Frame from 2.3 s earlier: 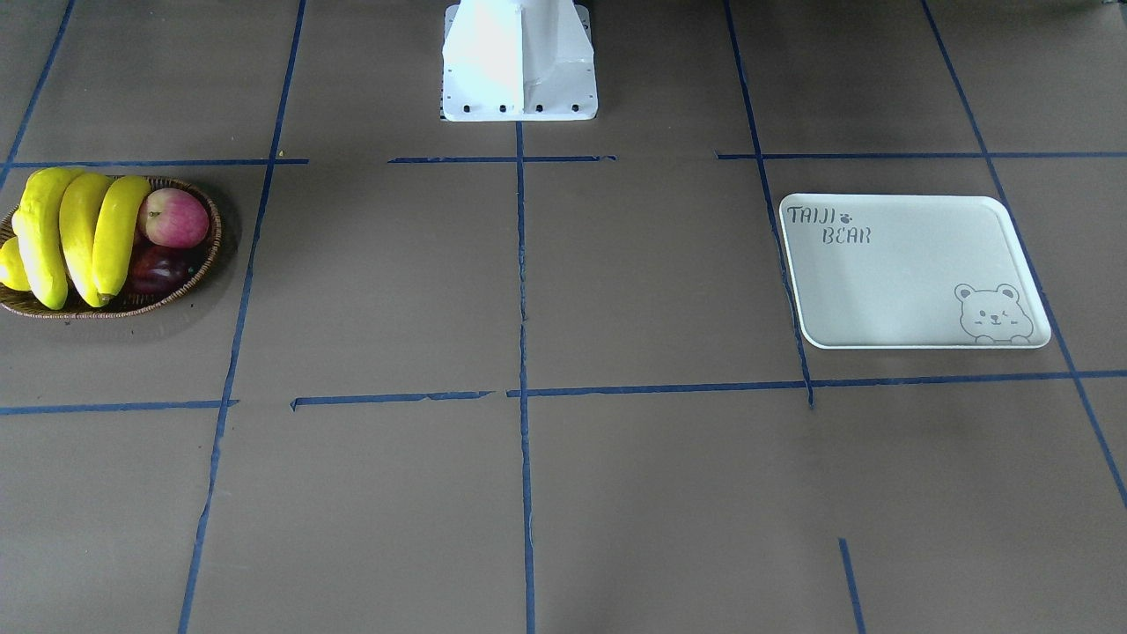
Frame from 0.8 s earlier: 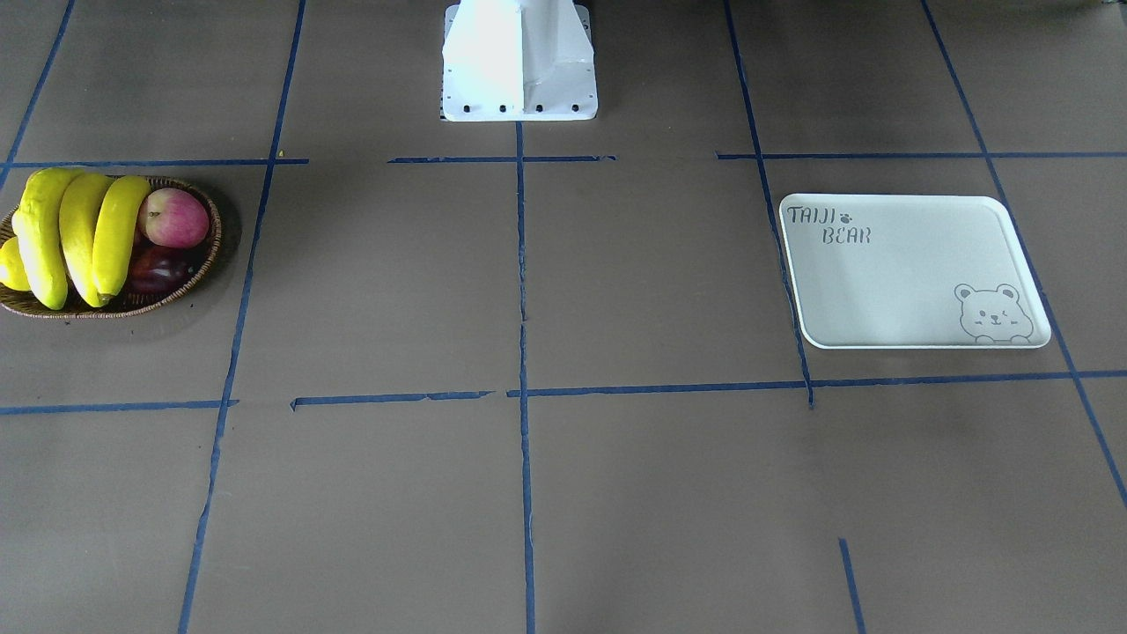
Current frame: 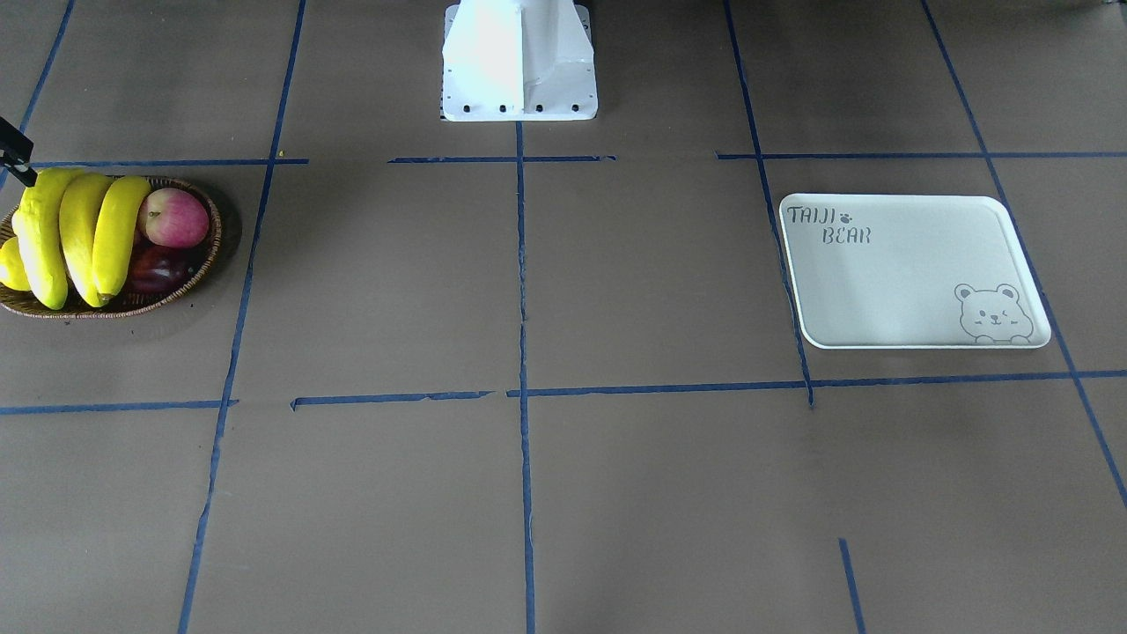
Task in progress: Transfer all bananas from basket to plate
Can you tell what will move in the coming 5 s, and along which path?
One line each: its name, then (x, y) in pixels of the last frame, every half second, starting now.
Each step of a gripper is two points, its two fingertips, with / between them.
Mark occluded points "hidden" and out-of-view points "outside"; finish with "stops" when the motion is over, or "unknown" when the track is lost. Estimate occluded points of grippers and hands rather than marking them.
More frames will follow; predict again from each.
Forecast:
greenish-yellow banana: (40, 234) (40, 237) (39, 239) (37, 242) (29, 243) (71, 239) (113, 234) (172, 235) (246, 239) (326, 231) (409, 213)
robot's left gripper: outside outside outside outside outside outside outside (1111, 239)/(1049, 225) (951, 227)/(901, 204) (789, 210)/(741, 189) (646, 165)/(601, 160)
robot's right gripper: (55, 189)/outside (60, 203)/outside (67, 209)/(6, 211) (59, 215)/(31, 216) (47, 211)/(18, 213) (36, 182)/(8, 187) (91, 183)/(66, 195) (193, 195)/(171, 208) (271, 199)/(250, 212) (357, 200)/(336, 213) (448, 183)/(428, 196)

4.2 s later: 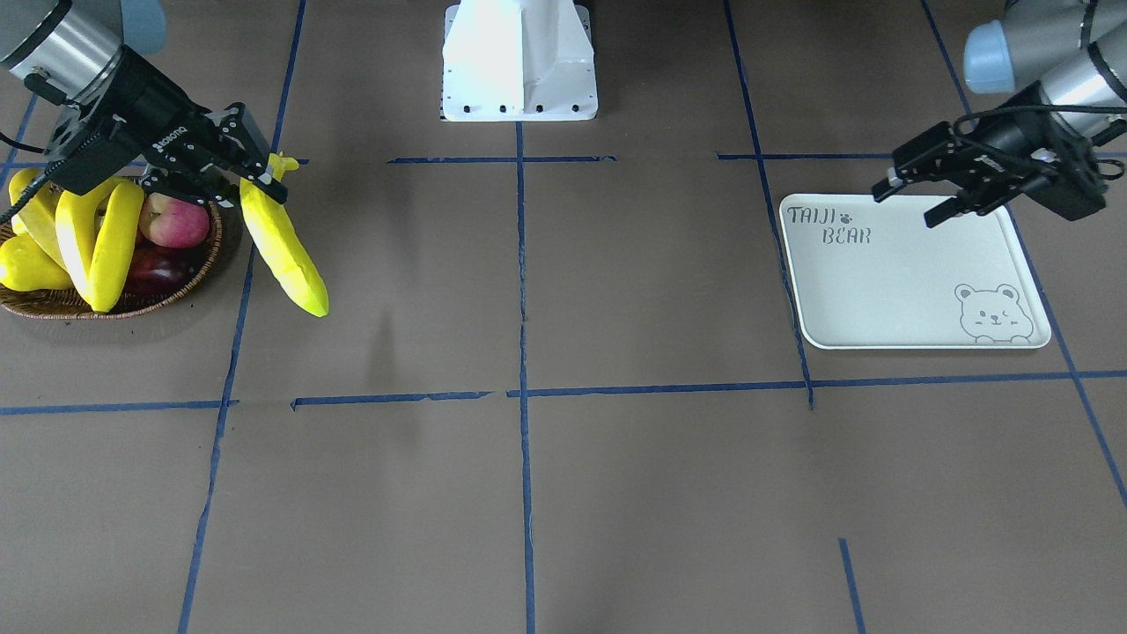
greenish-yellow banana: (280, 241) (364, 223) (447, 205) (518, 187) (530, 166) (542, 146) (547, 139) (546, 139) (546, 140) (555, 143) (654, 172)
robot's left gripper: (870, 217)/(823, 192) (722, 196)/(674, 184) (608, 145)/(564, 143) (587, 135)/(544, 138) (588, 148)/(546, 156) (579, 164)/(537, 174) (570, 163)/(529, 173) (566, 174)/(530, 183) (555, 182)/(539, 185) (575, 189)/(560, 193) (686, 231)/(674, 239)
robot's right gripper: (305, 198)/(284, 212) (402, 194)/(381, 207) (484, 170)/(463, 184) (521, 141)/(501, 156) (534, 111)/(514, 127) (542, 98)/(523, 115) (547, 96)/(527, 113) (547, 98)/(527, 115) (551, 94)/(528, 114) (551, 78)/(499, 122) (474, 136)/(415, 163)

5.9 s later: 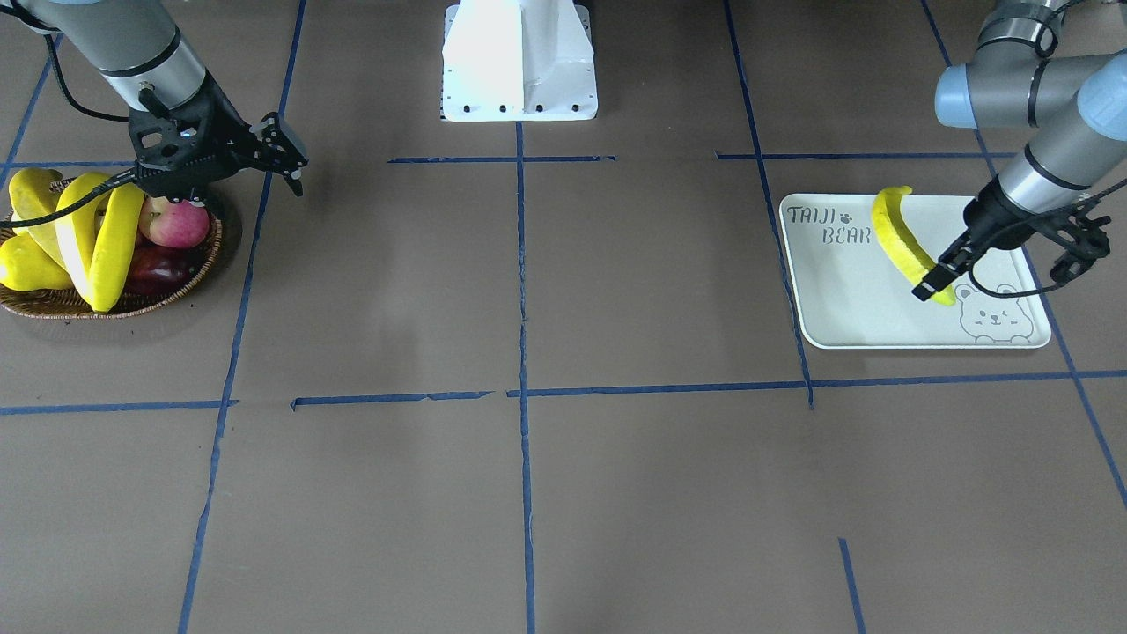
greenish-yellow banana: (905, 245) (945, 268) (972, 284) stops
yellow banana: (115, 243) (115, 243) (115, 243) (115, 243) (115, 243) (115, 243) (115, 243) (115, 243) (115, 243) (120, 241) (175, 233)
robot's left gripper: (924, 284)/(913, 296) (998, 305)/(988, 317) (1009, 310)/(993, 323) (1016, 279)/(989, 297) (1015, 268)/(987, 281) (1015, 266)/(988, 278) (1016, 263)/(989, 276) (1016, 259)/(989, 271) stops
robot's right gripper: (299, 192)/(229, 213) (291, 190)/(221, 212) (291, 189)/(221, 211) (252, 176)/(181, 196) (202, 190)/(128, 203) (166, 219)/(89, 224) (150, 231)/(76, 233) (144, 234)/(97, 236) (144, 233)/(101, 235) (142, 229)/(105, 231) (148, 194)/(111, 197)

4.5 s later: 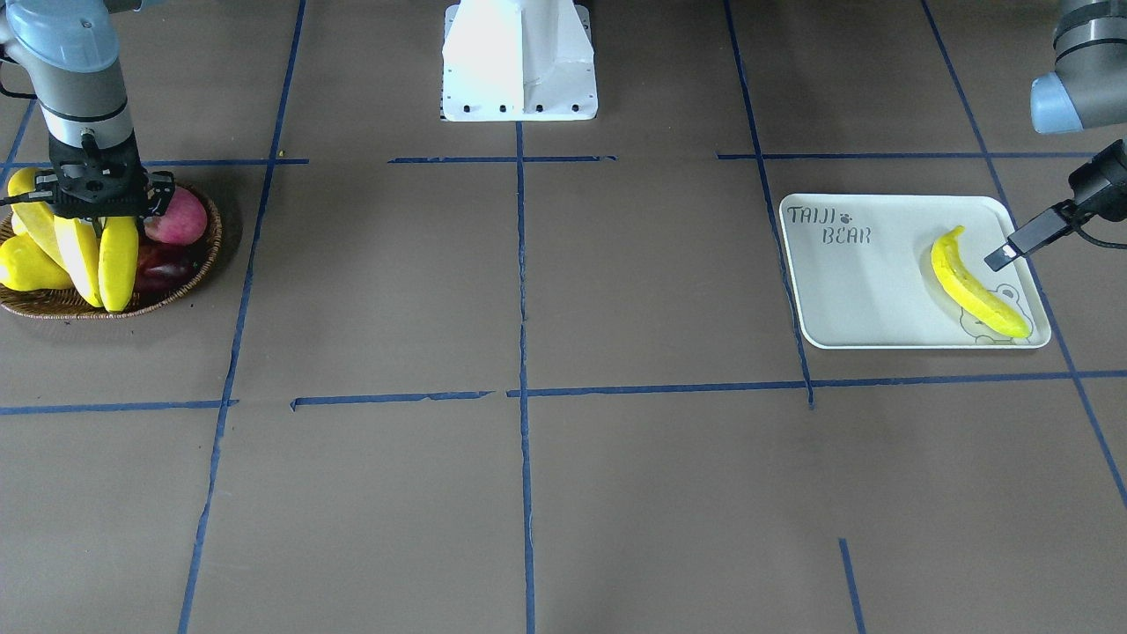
yellow banana: (120, 241) (176, 233) (232, 225) (288, 217) (379, 201) (442, 190) (496, 181) (551, 171) (557, 169) stops
robot's left gripper: (1015, 255)/(988, 267) (1012, 256)/(984, 263) (971, 267)/(939, 263) (867, 262)/(835, 258) (765, 241)/(735, 242) (679, 221)/(646, 222) (627, 206)/(588, 210) (600, 195)/(559, 200) (591, 190)/(550, 194) (584, 187)/(544, 190) (571, 192)/(551, 193)
robot's right gripper: (142, 229)/(105, 230) (149, 194)/(112, 196) (217, 174)/(182, 180) (294, 194)/(269, 205) (379, 181)/(361, 196) (464, 152)/(446, 171) (534, 143)/(514, 162) (559, 143)/(539, 162) (566, 141)/(546, 160) (575, 137)/(555, 156) (579, 133)/(551, 158)

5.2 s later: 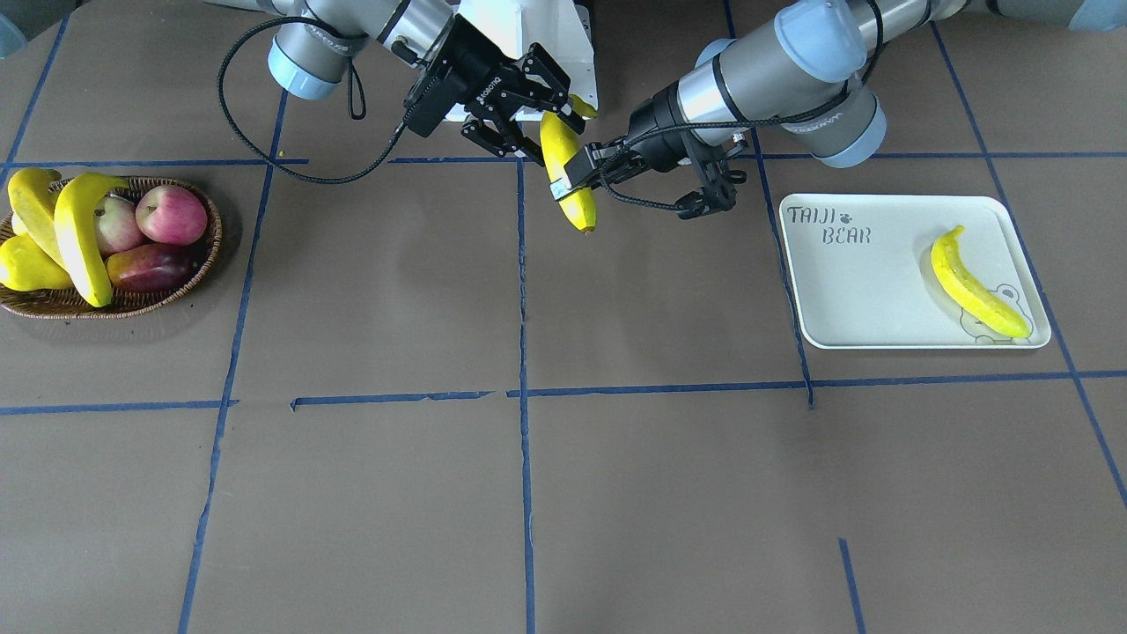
yellow banana: (567, 166) (653, 197) (740, 229) (820, 258) (872, 270) (924, 283) (943, 289) stops
robot's left gripper: (571, 193)/(555, 194) (600, 209)/(585, 212) (698, 263)/(687, 269) (847, 282)/(838, 291) (930, 296)/(924, 308) (977, 302)/(968, 319) (990, 281)/(975, 306) (898, 265)/(871, 278) (871, 258)/(842, 268) (864, 255)/(834, 265) (861, 255)/(831, 264)
robot's right gripper: (580, 127)/(542, 161) (565, 127)/(519, 167) (511, 177)/(457, 203) (439, 191)/(375, 206) (404, 181)/(336, 194) (402, 180)/(333, 193) (361, 174)/(290, 189) (245, 160)/(170, 178) (173, 151)/(99, 171) (134, 182)/(65, 197) (121, 194)/(55, 201)

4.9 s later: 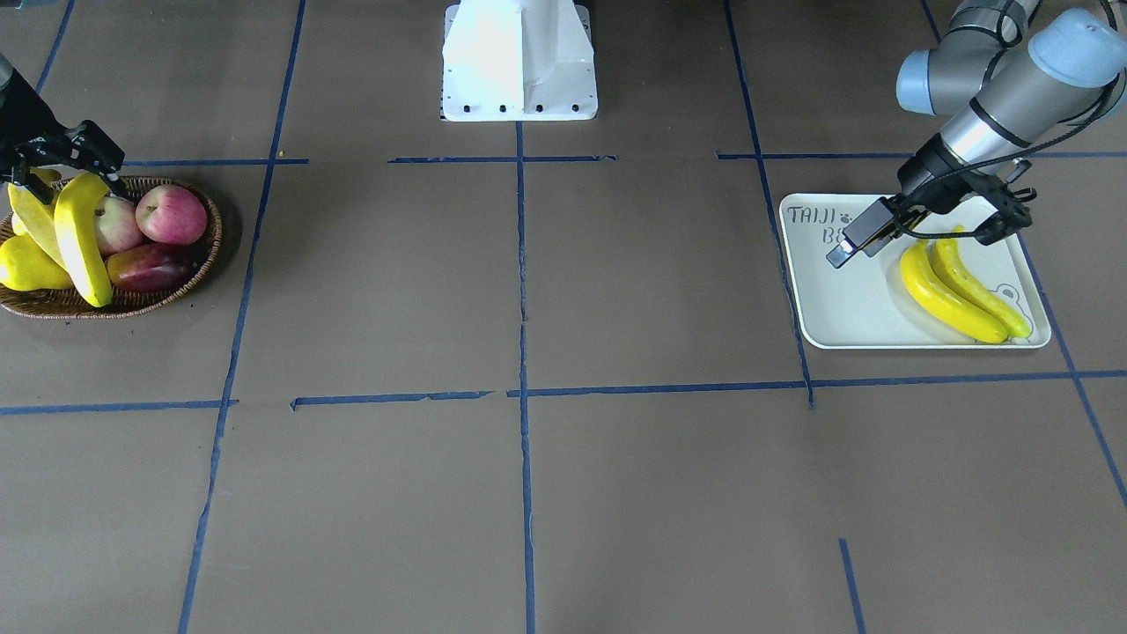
yellow banana with dark tip: (79, 236) (79, 236) (86, 239) (114, 231) (154, 221) (270, 242) (394, 231) (519, 217) (531, 214) (538, 211) (544, 208)
robot's left gripper: (862, 255)/(831, 264) (858, 254)/(827, 264) (857, 254)/(826, 264) (856, 254)/(825, 264) (814, 253)/(779, 258) (738, 256)/(699, 252) (652, 241)/(613, 242) (593, 224)/(555, 226) (575, 217)/(537, 220) (555, 228)/(529, 231) (549, 234)/(536, 236)
robot's right gripper: (123, 193)/(58, 201) (115, 202)/(54, 207) (118, 212)/(84, 216) (124, 204)/(99, 208) (169, 189)/(146, 198) (274, 206)/(253, 220) (420, 183)/(400, 199) (524, 181)/(503, 196) (548, 174)/(527, 190) (551, 170)/(529, 187) (561, 152)/(513, 188)

